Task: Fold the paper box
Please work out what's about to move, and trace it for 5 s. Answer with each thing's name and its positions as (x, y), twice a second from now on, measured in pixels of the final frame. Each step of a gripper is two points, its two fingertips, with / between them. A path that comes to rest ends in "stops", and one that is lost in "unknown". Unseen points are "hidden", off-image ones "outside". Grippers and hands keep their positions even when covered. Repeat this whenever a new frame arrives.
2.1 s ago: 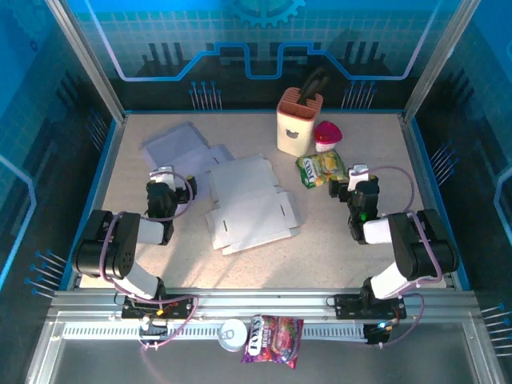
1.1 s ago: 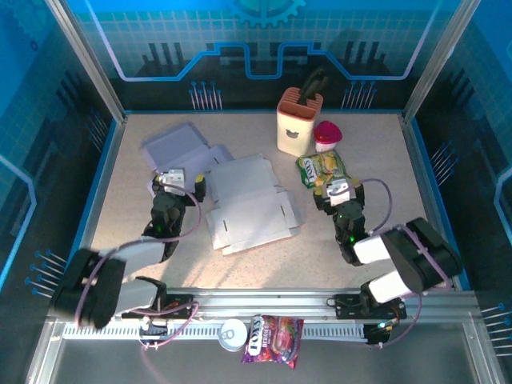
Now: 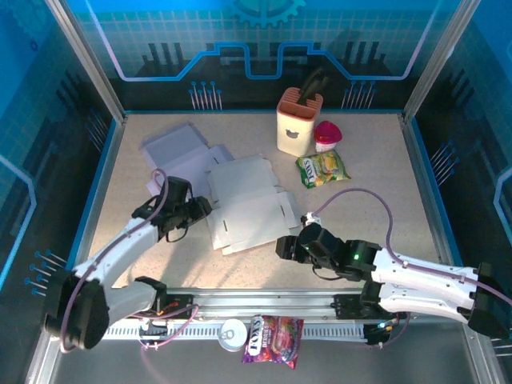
robot's left gripper: (197, 215)/(208, 209) (208, 208)/(220, 203) (215, 208)/(226, 204) (220, 210)/(230, 206) (222, 212)/(232, 208) (224, 213)/(234, 209) (225, 214)/(236, 211) stops
robot's right gripper: (280, 244)/(296, 246) (269, 241)/(282, 250) (265, 240)/(274, 250) (267, 233)/(274, 244) (275, 235)/(283, 245) (277, 233)/(285, 244) (276, 230)/(283, 241) (281, 229)/(287, 240) (283, 231)/(290, 242) (281, 230)/(287, 241) (276, 225)/(280, 232)

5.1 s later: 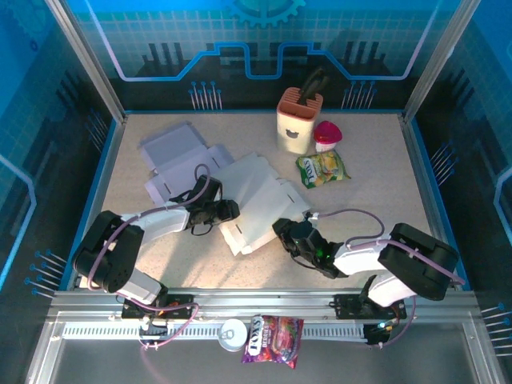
white paper box: (258, 204) (260, 201) (263, 194) (270, 185) (279, 178) (300, 185) (292, 182) (283, 180) (283, 184) (288, 193) (290, 196)
robot's left gripper: (227, 216)/(237, 213) (228, 213)/(239, 210) (227, 213)/(240, 210) (218, 196)/(240, 201) (219, 199)/(243, 214) (239, 196)/(260, 216) (257, 196)/(257, 196) (248, 194)/(248, 194) (249, 198)/(249, 199) stops
robot's right gripper: (275, 224)/(279, 230) (279, 221)/(282, 225) (282, 222)/(282, 222) (279, 190)/(279, 190) (289, 166)/(289, 166) (302, 172)/(302, 172) (303, 171)/(303, 171) (292, 167)/(295, 176) (282, 160)/(286, 171) (278, 163)/(282, 171) (280, 164)/(282, 168)

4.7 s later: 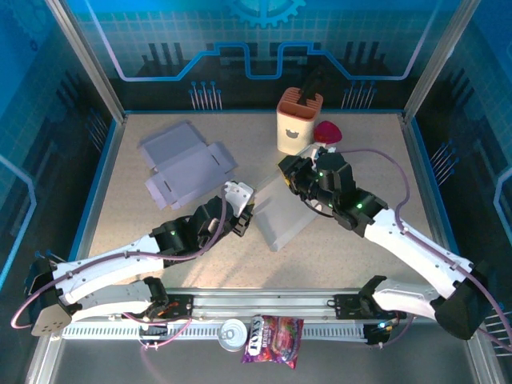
white paper box: (290, 196) (290, 196) (290, 198) (287, 208) (288, 210) (290, 211) (291, 211) (291, 212) (288, 214) (284, 217) (282, 218)
robot's left gripper: (250, 199)/(250, 200) (250, 200)/(250, 200) (238, 194)/(255, 204) (208, 194)/(224, 198) (218, 212)/(232, 211) (235, 211)/(253, 217) (228, 205)/(243, 210) (234, 205)/(249, 210) (236, 204)/(255, 210) (205, 208)/(222, 209) (206, 225)/(219, 226)
robot's right gripper: (280, 163)/(282, 170) (280, 165)/(281, 168) (284, 173)/(284, 173) (278, 181)/(278, 181) (276, 188)/(276, 188) (281, 181)/(281, 181) (284, 183)/(284, 183) (281, 182)/(281, 182) (280, 183)/(280, 183) (271, 186)/(271, 186) (266, 194)/(266, 194)

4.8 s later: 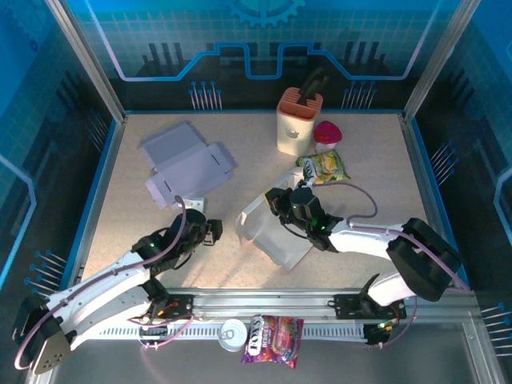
robot's left gripper: (204, 222)/(218, 222) (219, 226)/(230, 228) (233, 228)/(245, 234) (239, 230)/(252, 239) (242, 227)/(255, 236) (242, 222)/(254, 229) (243, 220)/(251, 225) (244, 224)/(253, 230) (238, 232)/(253, 241) (226, 229)/(238, 235) (238, 230)/(248, 237)

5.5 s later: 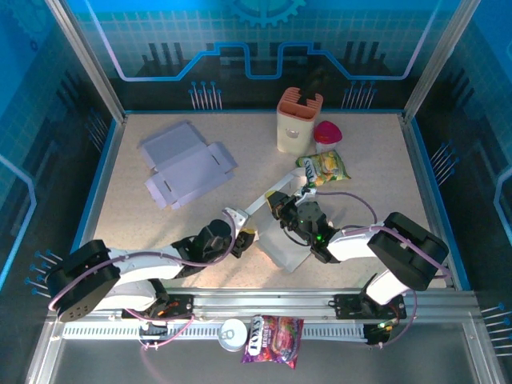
white paper box: (282, 220) (283, 219) (284, 219) (285, 219) (287, 220) (286, 221) (284, 220) (280, 216) (270, 216) (263, 214) (265, 212)
robot's left gripper: (246, 227)/(252, 232) (244, 223)/(253, 228) (247, 222)/(252, 225) (245, 218)/(250, 219) (248, 215)/(250, 215) (248, 213)/(250, 213) (246, 210)/(247, 210) (239, 204)/(239, 204) (230, 202)/(231, 202) (229, 198)/(230, 198) (233, 193)/(234, 193)
robot's right gripper: (268, 194)/(268, 194) (267, 195)/(267, 195) (269, 194)/(269, 194) (270, 194)/(270, 194) (273, 193)/(273, 193) (274, 194)/(274, 194) (275, 194)/(275, 194) (296, 182)/(300, 193) (318, 182)/(322, 185) (311, 187)/(314, 187) (304, 191)/(308, 191)

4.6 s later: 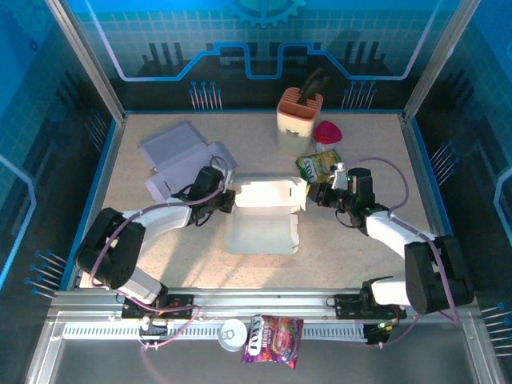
white paper box: (264, 214) (266, 211) (266, 210) (268, 210) (270, 210) (270, 209) (271, 207) (275, 208) (286, 208) (284, 209) (283, 213)
robot's left gripper: (231, 196)/(232, 196) (234, 193)/(234, 193) (236, 192)/(236, 192) (240, 193)/(240, 193) (242, 194)/(243, 194) (242, 194)/(243, 194) (243, 195)/(243, 195) (244, 198)/(244, 198) (250, 202)/(251, 202) (250, 200)/(251, 200) (250, 205)/(250, 205)
robot's right gripper: (308, 189)/(311, 190) (303, 192)/(307, 192) (299, 190)/(304, 190) (316, 178)/(323, 177) (307, 187)/(312, 184) (301, 191)/(307, 188) (295, 188)/(303, 184) (298, 187)/(302, 185) (309, 184)/(309, 184) (310, 182)/(310, 182) (309, 188)/(309, 188)

